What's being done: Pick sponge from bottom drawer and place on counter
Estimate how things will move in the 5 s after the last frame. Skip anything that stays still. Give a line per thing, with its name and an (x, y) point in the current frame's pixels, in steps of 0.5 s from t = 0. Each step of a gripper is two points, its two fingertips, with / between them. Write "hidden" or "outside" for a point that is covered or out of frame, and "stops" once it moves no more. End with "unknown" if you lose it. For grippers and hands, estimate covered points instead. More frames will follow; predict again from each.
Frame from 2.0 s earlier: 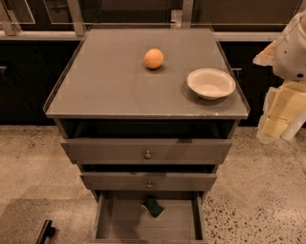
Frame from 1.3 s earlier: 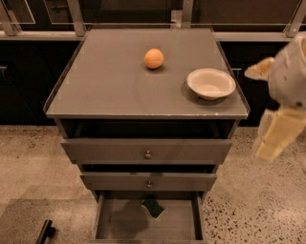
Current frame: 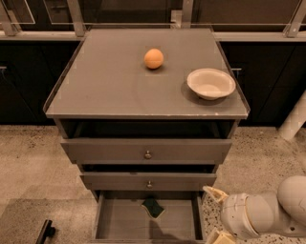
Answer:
robot gripper with yellow fingers: (203, 188)/(206, 242) (204, 190)/(205, 242) (209, 195)/(199, 242) (209, 198)/(189, 242) (199, 197)/(177, 240) (189, 196)/(164, 236) (185, 196)/(160, 236) (174, 198)/(150, 237) (160, 198)/(136, 236) (161, 198)/(139, 235) (164, 197)/(145, 232)

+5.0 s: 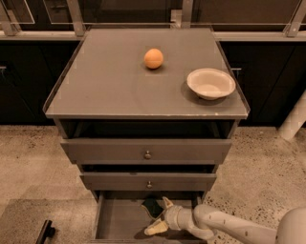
green and yellow sponge: (153, 208) (153, 208) (153, 208) (153, 208) (153, 208) (153, 208) (153, 208) (152, 208) (151, 207) (150, 206) (147, 206)
robot gripper with yellow fingers: (164, 197)/(145, 232) (164, 195)/(146, 227) (164, 193)/(145, 224) (164, 192)/(145, 221) (165, 193)/(144, 220) (165, 196)/(142, 222) (164, 199)/(141, 224) (159, 201)/(142, 219) (156, 203)/(144, 215) (156, 202)/(145, 213) (153, 202)/(144, 214)

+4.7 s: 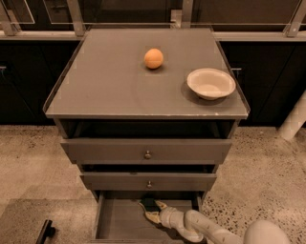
green and yellow sponge: (150, 206) (145, 206) (145, 213) (146, 222) (147, 220) (148, 213) (149, 206) (153, 197) (154, 198) (154, 199) (155, 200)
robot gripper with yellow fingers: (156, 202)/(145, 213) (151, 202)/(143, 215) (151, 207)/(144, 222) (152, 215)/(146, 231) (153, 214)/(148, 230) (154, 207)/(148, 224) (155, 201)/(149, 218) (160, 190)/(150, 210) (160, 191)/(150, 214) (161, 191)/(150, 215) (163, 191)/(151, 217)

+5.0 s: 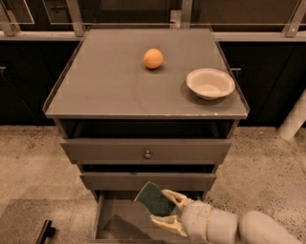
green and yellow sponge: (155, 200) (162, 196) (169, 192) (178, 179) (188, 152) (190, 123) (174, 93) (156, 67) (152, 59) (155, 56) (156, 54)
robot gripper with yellow fingers: (163, 191)/(151, 217) (171, 186)/(158, 214) (179, 180)/(164, 211) (188, 168)/(172, 201) (201, 140)/(182, 175) (204, 111)/(184, 148) (188, 81)/(169, 119) (169, 55)/(152, 94) (165, 47)/(148, 85) (168, 45)/(151, 80) (168, 45)/(151, 75)

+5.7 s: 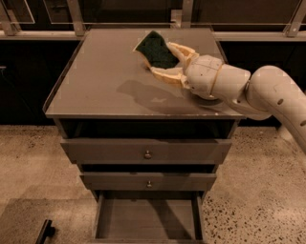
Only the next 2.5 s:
green and yellow sponge: (156, 51) (152, 60) (150, 67) (151, 71) (148, 73) (144, 86)
robot gripper with yellow fingers: (167, 44)/(151, 70) (161, 52)/(148, 75) (159, 59)/(147, 81) (159, 64)/(147, 85) (157, 66)/(145, 89) (161, 61)/(146, 99)

